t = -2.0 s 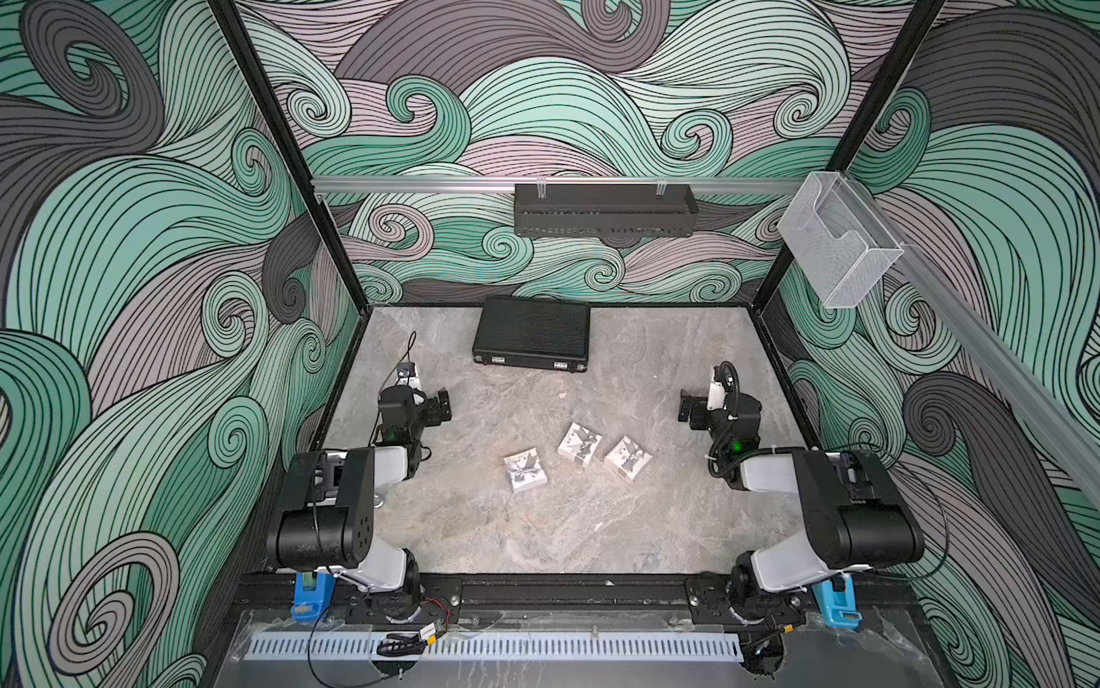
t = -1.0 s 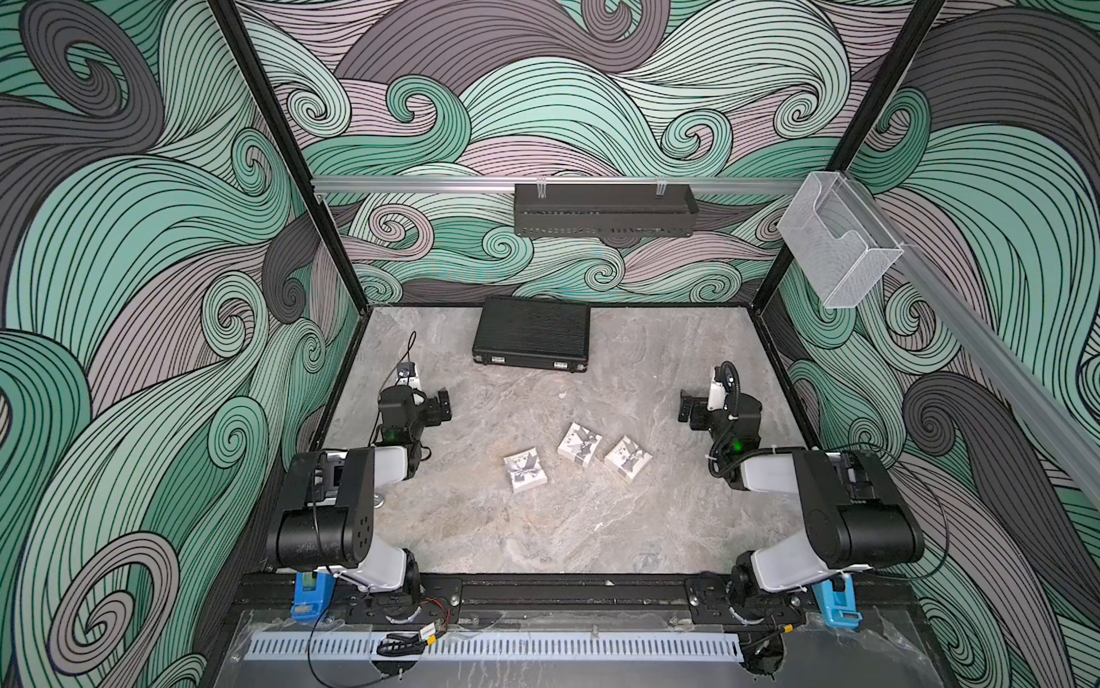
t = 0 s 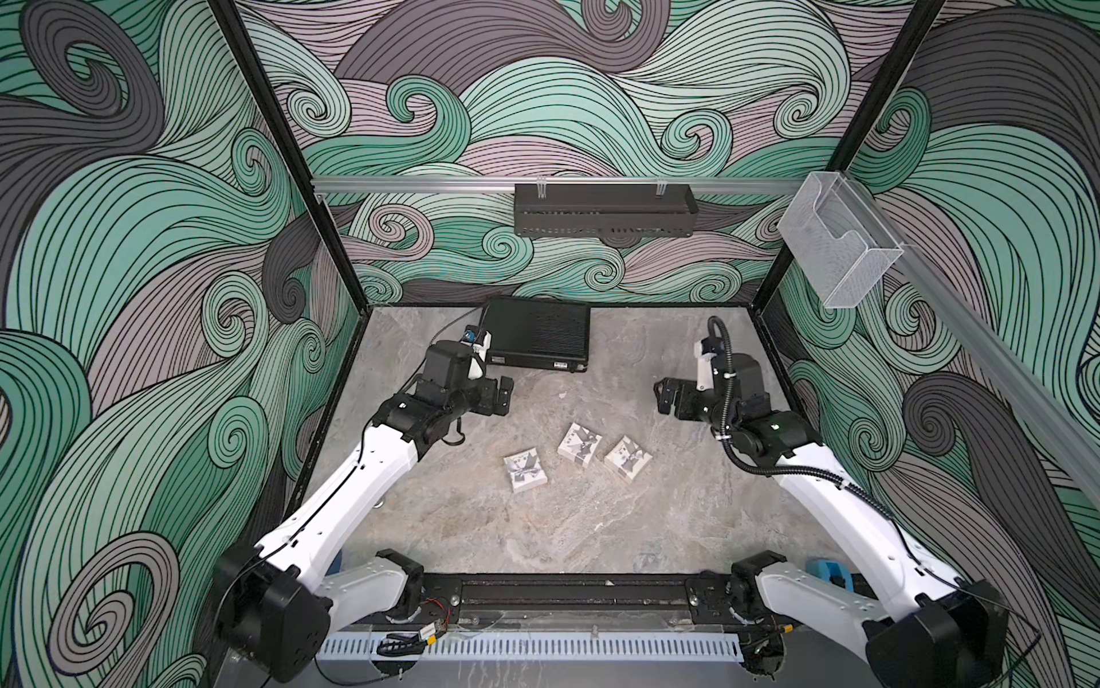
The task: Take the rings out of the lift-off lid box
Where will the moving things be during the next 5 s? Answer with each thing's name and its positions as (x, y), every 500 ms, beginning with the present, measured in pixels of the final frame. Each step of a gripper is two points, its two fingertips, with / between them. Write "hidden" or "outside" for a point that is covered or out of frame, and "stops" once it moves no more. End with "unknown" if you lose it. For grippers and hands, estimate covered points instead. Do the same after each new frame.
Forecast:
white gift box lid with bow: (627, 456) (627, 456) (627, 456) (628, 456) (633, 459) (638, 452) (639, 431) (625, 422) (607, 417) (598, 415) (595, 415)
white box base with black insert: (627, 459) (627, 459) (627, 459) (628, 460) (633, 462) (637, 456) (636, 436) (622, 426) (604, 419) (594, 416) (592, 416)
robot's left gripper: (466, 375)/(510, 383) (481, 426)/(518, 451) (484, 430)/(518, 461) (485, 431)/(519, 462) (486, 432)/(520, 463) (493, 432)/(527, 462) (524, 418)/(554, 449) (562, 416)/(580, 459) (580, 414)/(592, 460) (585, 408)/(598, 455) (588, 408)/(599, 444)
robot's right gripper: (655, 386)/(697, 391) (624, 451)/(667, 462) (613, 446)/(654, 465) (614, 449)/(646, 464) (618, 451)/(650, 465) (628, 448)/(659, 460) (626, 426)/(654, 437) (602, 415)/(617, 426) (596, 415)/(605, 427) (591, 414)/(600, 425) (586, 416)/(593, 427)

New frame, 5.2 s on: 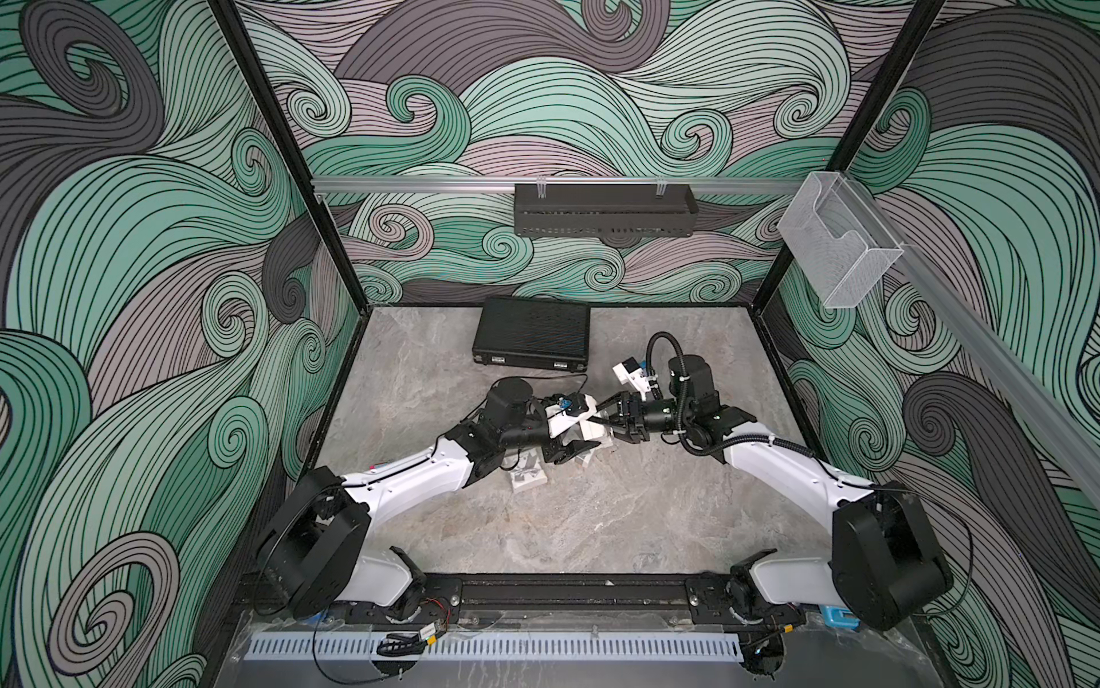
white gift box lid with bow: (595, 415) (595, 415) (595, 417) (595, 420) (595, 421) (598, 421) (616, 418) (645, 410) (674, 401) stops
robot's right gripper: (586, 417)/(593, 427) (586, 418)/(594, 429) (587, 418)/(594, 429) (587, 420)/(595, 431) (588, 420)/(595, 432) (588, 421)/(595, 432) (600, 417)/(607, 428) (635, 395)/(653, 408) (657, 400)/(686, 404) (661, 400)/(691, 402) (659, 401)/(698, 402)

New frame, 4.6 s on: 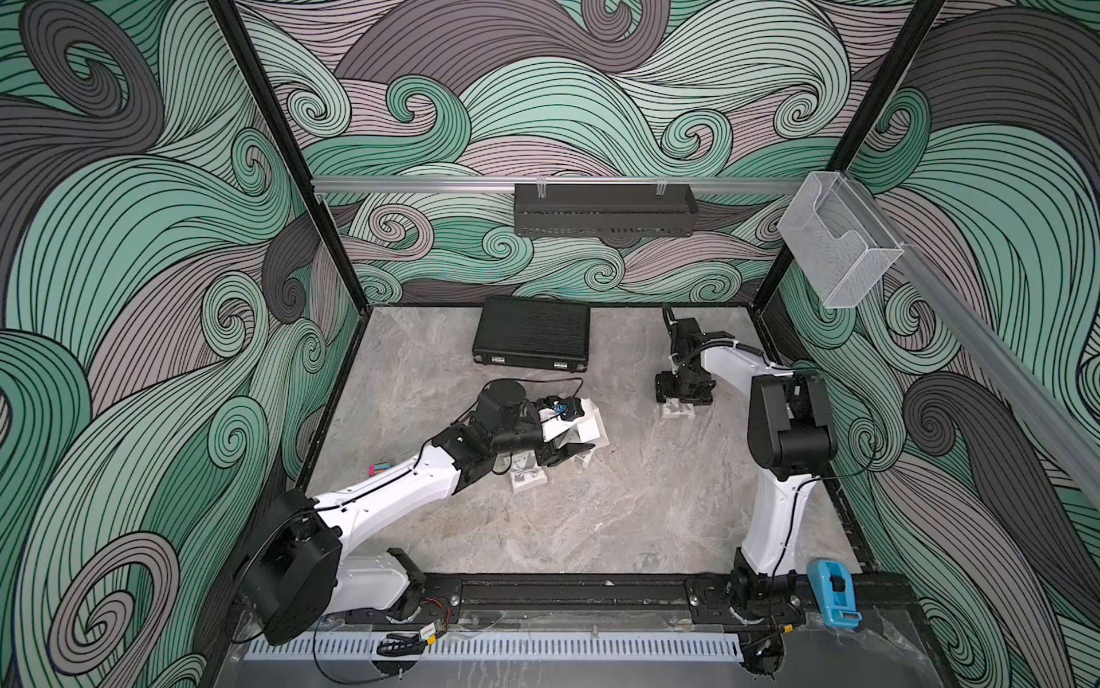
white box base with black insert: (591, 423) (591, 423) (591, 423) (590, 422) (589, 421) (596, 422) (627, 423) (651, 424) (639, 430) stops
robot's left gripper: (583, 412)/(592, 444) (583, 413)/(592, 445) (583, 413)/(592, 445) (585, 414)/(594, 446) (586, 416)/(595, 447) (583, 410)/(595, 449) (545, 407)/(567, 452) (546, 415)/(569, 457) (549, 414)/(574, 453) (543, 410)/(570, 448) (575, 380)/(599, 416)
robot's right gripper: (661, 402)/(692, 404) (661, 395)/(701, 397) (618, 404)/(639, 403) (595, 415)/(606, 415) (588, 417)/(593, 417) (587, 419)/(588, 419) (622, 420)/(624, 420) (631, 421)/(632, 421) (619, 428)/(620, 428) (608, 423)/(629, 423) (631, 415)/(670, 419)

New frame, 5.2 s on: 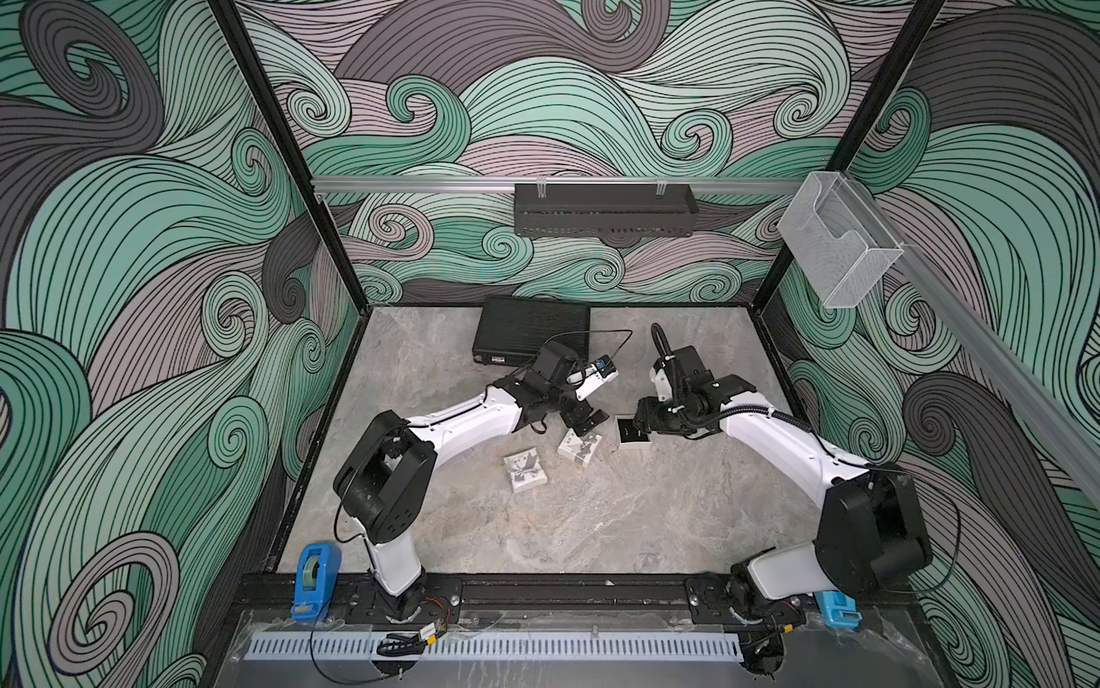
robot's left gripper: (584, 381)/(606, 417) (596, 386)/(616, 421) (601, 388)/(622, 422) (605, 390)/(626, 422) stops
robot's right gripper: (635, 423)/(658, 425) (634, 426)/(646, 427) (635, 429)/(643, 430) (636, 431)/(643, 431) (636, 431)/(642, 432) (635, 431)/(639, 432) (636, 432)/(637, 432) (636, 429)/(637, 429) (636, 428)/(637, 428) (633, 424)/(634, 424) (632, 417)/(633, 417)

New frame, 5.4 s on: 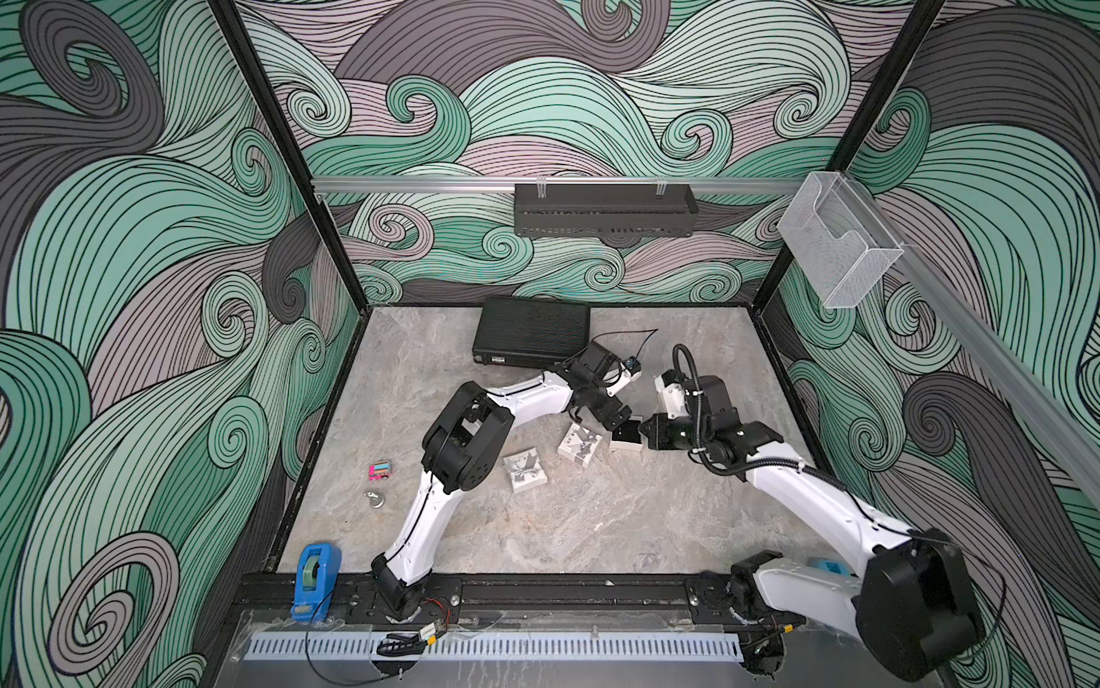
robot's left gripper: (605, 389)/(628, 418) (590, 373)/(617, 403) (576, 380)/(604, 409) (576, 379)/(604, 408) (577, 379)/(605, 408) (570, 375)/(598, 404) (571, 377)/(599, 405) (575, 381)/(602, 409) (578, 384)/(605, 411) (583, 389)/(608, 416) (589, 392)/(614, 418)
robot's right gripper: (640, 429)/(641, 429) (616, 487)/(616, 487) (589, 499)/(589, 499) (589, 501)/(592, 501) (593, 504)/(610, 502) (620, 436)/(651, 436) (623, 428)/(635, 430) (616, 427)/(626, 429) stops

